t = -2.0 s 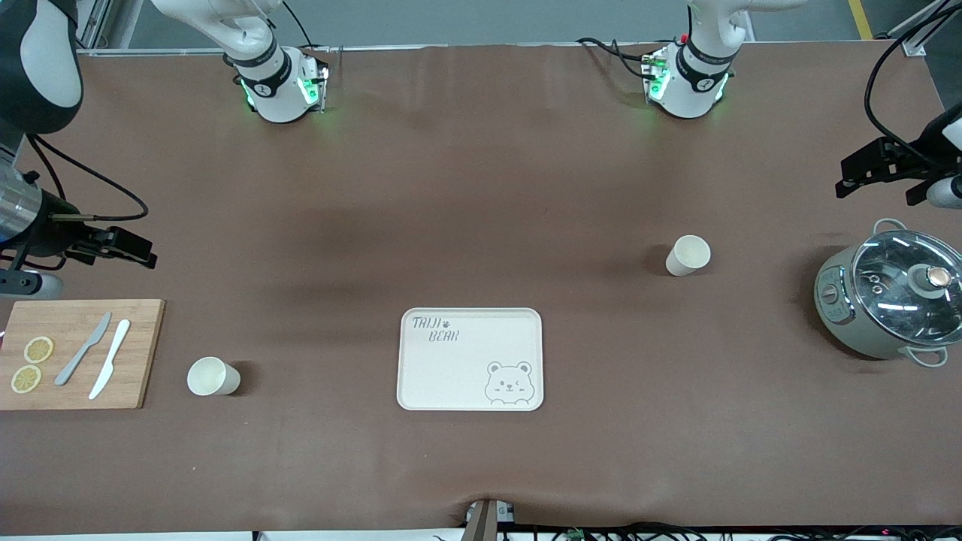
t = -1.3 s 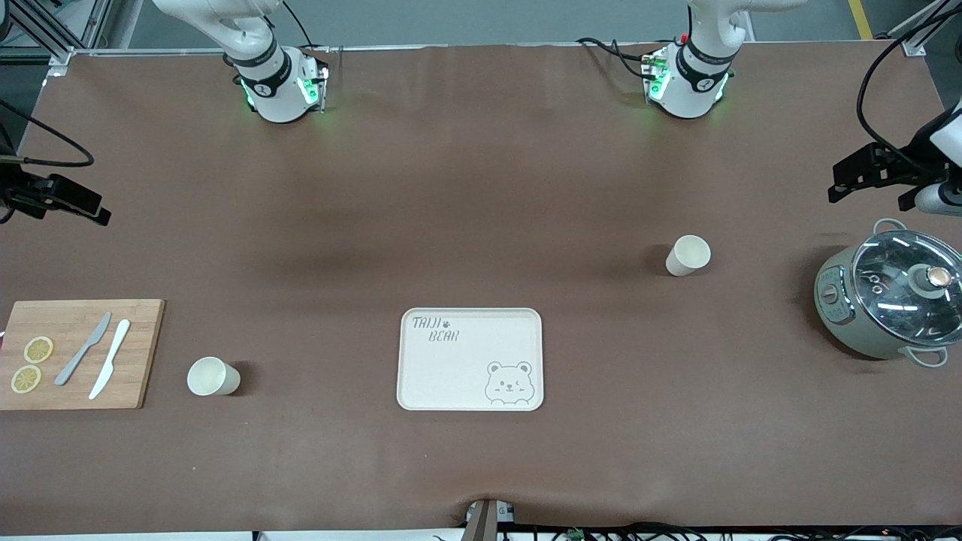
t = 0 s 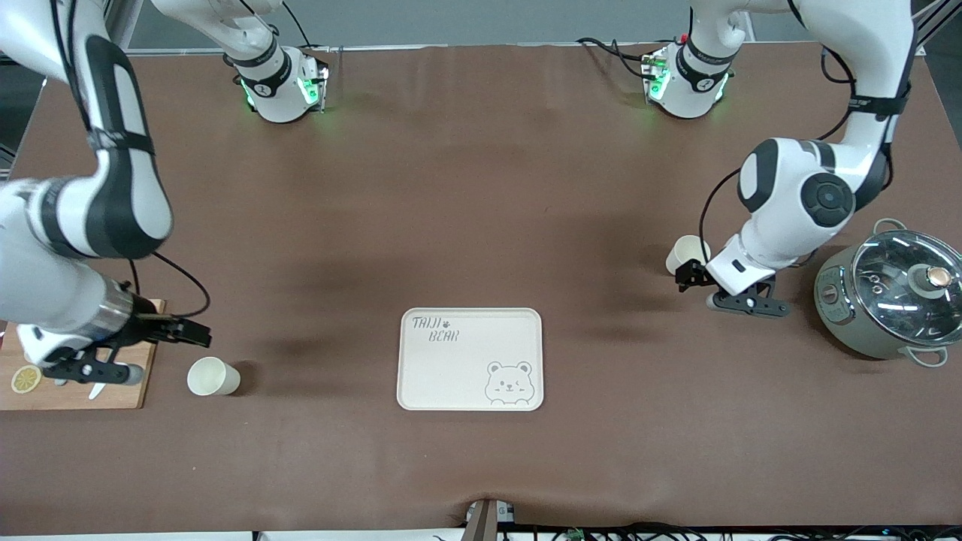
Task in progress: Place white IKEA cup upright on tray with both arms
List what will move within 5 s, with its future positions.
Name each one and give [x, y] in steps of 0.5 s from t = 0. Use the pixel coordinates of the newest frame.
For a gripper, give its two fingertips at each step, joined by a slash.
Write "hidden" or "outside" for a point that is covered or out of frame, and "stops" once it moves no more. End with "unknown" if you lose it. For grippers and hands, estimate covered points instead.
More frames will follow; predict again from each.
white cup: [213, 377] [213, 379] [214, 379] [219, 380] [229, 384] [262, 380] [313, 369] [365, 358] [402, 346] [421, 344] [423, 344]
white cup: [687, 255] [687, 255] [687, 255] [687, 255] [687, 255] [674, 267] [652, 288] [629, 309] [562, 352] [513, 369] [499, 366]
robot's left gripper: [682, 289]/[726, 295] [677, 273]/[717, 278] [691, 256]/[734, 261] [700, 251]/[741, 256] [689, 260]/[728, 265] [690, 266]/[709, 268] [696, 279]/[698, 279] [646, 309]/[648, 308] [578, 354]/[580, 354] [520, 375]/[521, 374] [512, 371]/[513, 370]
robot's right gripper: [159, 338]/[207, 342] [198, 370]/[241, 371] [200, 376]/[242, 377] [220, 377]/[240, 377] [229, 381]/[231, 381] [270, 388]/[272, 388] [324, 380]/[326, 380] [377, 358]/[378, 358] [409, 348]/[411, 349] [430, 344]/[431, 344] [424, 343]/[440, 346]

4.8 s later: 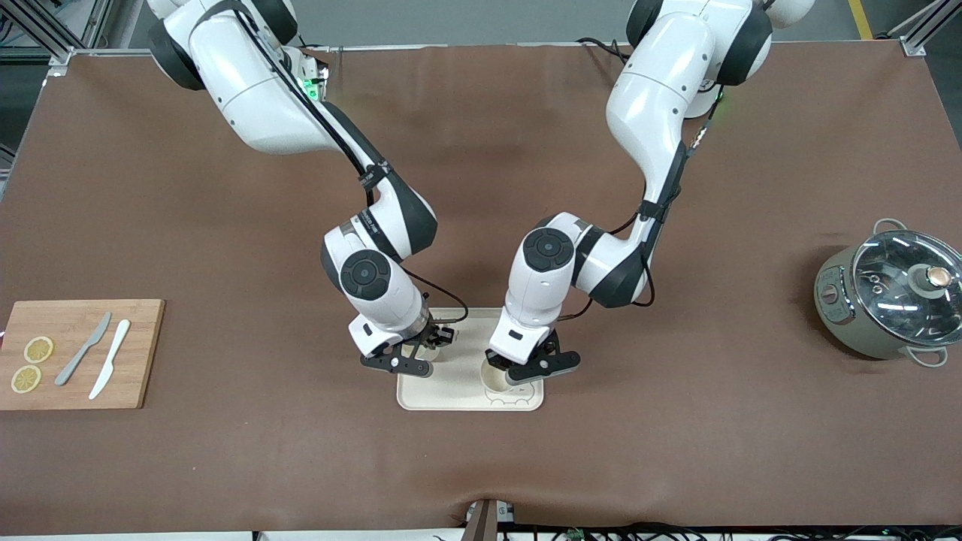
robot's left gripper: [512, 373]/[513, 373] [512, 361]/[514, 360] [506, 358]/[520, 355] [538, 359]/[585, 348] [672, 369]/[729, 369] [792, 330]/[852, 336] [816, 255]/[879, 263] [808, 228]/[873, 241] [816, 230]/[884, 240] stops
robot's right gripper: [430, 343]/[434, 344] [413, 344]/[447, 350] [362, 371]/[403, 384] [242, 375]/[289, 385] [160, 351]/[212, 360] [84, 315]/[140, 321] [40, 264]/[98, 269] [40, 225]/[96, 229] [44, 215]/[100, 218] [50, 215]/[106, 218] [53, 216]/[110, 218]

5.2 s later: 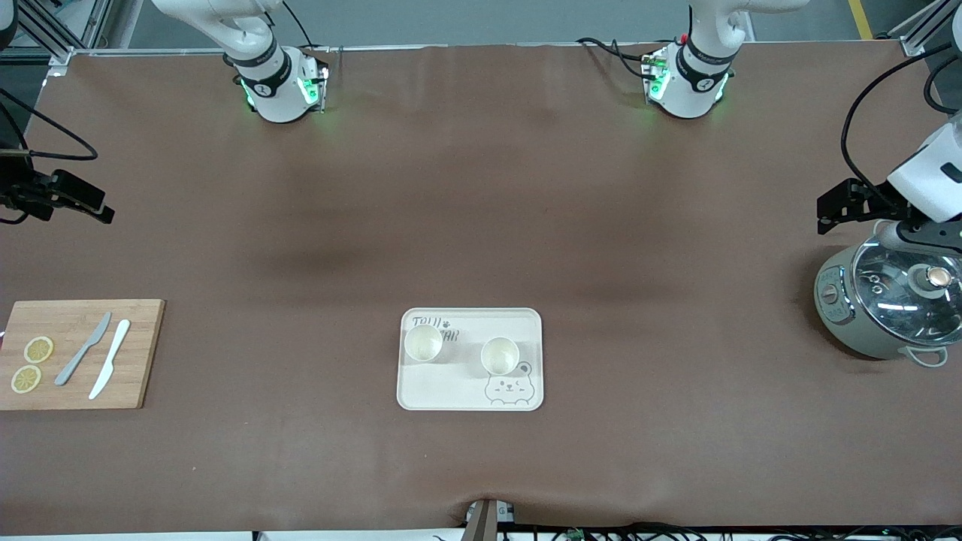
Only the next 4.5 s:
robot's right gripper: [54, 216]/[110, 218] [55, 216]/[112, 218] [56, 216]/[112, 218] [56, 216]/[114, 218] [57, 216]/[114, 218] [53, 217]/[111, 219] [53, 218]/[112, 221] [52, 218]/[111, 221] [33, 216]/[95, 219] [34, 210]/[95, 213]

